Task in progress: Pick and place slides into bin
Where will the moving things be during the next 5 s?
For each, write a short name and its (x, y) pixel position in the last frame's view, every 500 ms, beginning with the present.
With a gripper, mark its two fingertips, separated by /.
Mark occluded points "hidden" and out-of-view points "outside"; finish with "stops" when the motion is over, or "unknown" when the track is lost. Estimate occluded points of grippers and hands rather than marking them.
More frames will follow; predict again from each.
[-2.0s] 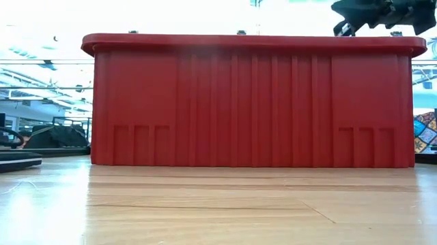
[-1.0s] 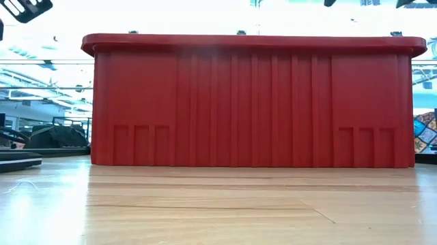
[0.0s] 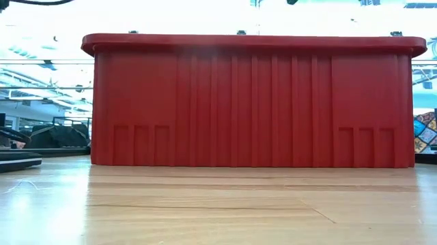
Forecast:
black slide with white stripe: (18, 161) (18, 161) (18, 161) (17, 161) (15, 157) (12, 112) (36, 16) (107, 4) (170, 12) (186, 14) (194, 15)

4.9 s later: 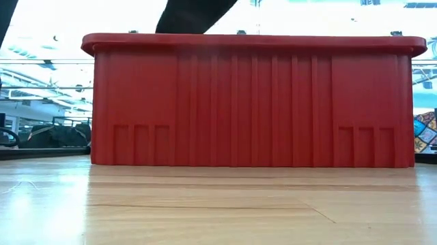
black slide with white stripe: (193, 15) (199, 15) (201, 16) (216, 20) (231, 27) hidden hidden hidden hidden hidden hidden
robot's right gripper: outside outside outside outside (232, 14)/(232, 14) (228, 46)/(228, 46) (226, 74)/(226, 74) (230, 87)/(230, 87) (235, 75)/(235, 75) (242, 101)/(242, 101) (244, 107)/(244, 107)

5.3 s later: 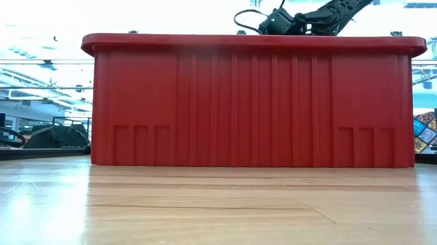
black slide: hidden hidden hidden hidden hidden hidden hidden hidden hidden (11, 133) (39, 29)
robot's right gripper: (242, 103)/(243, 105) (242, 102)/(243, 105) (243, 101)/(245, 109) (247, 97)/(249, 108) (250, 34)/(250, 40) outside outside outside outside stops

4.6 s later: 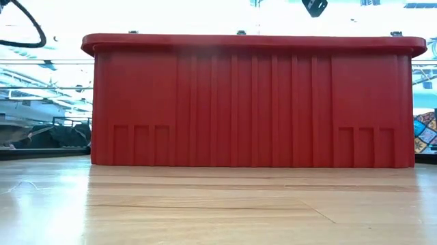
black slide: (11, 133) (46, 3) hidden hidden hidden hidden hidden hidden hidden hidden hidden
robot's left gripper: outside outside outside (189, 30)/(189, 30) (203, 85)/(203, 85) (205, 99)/(205, 98) (204, 98)/(210, 84) (206, 72)/(209, 53) outside outside outside
robot's right gripper: outside outside outside outside outside outside outside outside outside (344, 7)/(344, 7) (354, 11)/(354, 11)

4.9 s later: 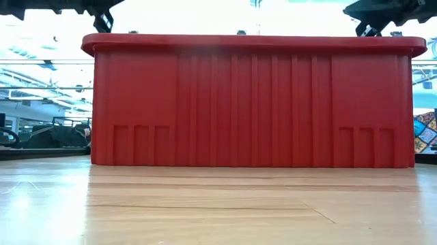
robot's left gripper: outside (119, 6)/(119, 6) (113, 8)/(113, 7) stops

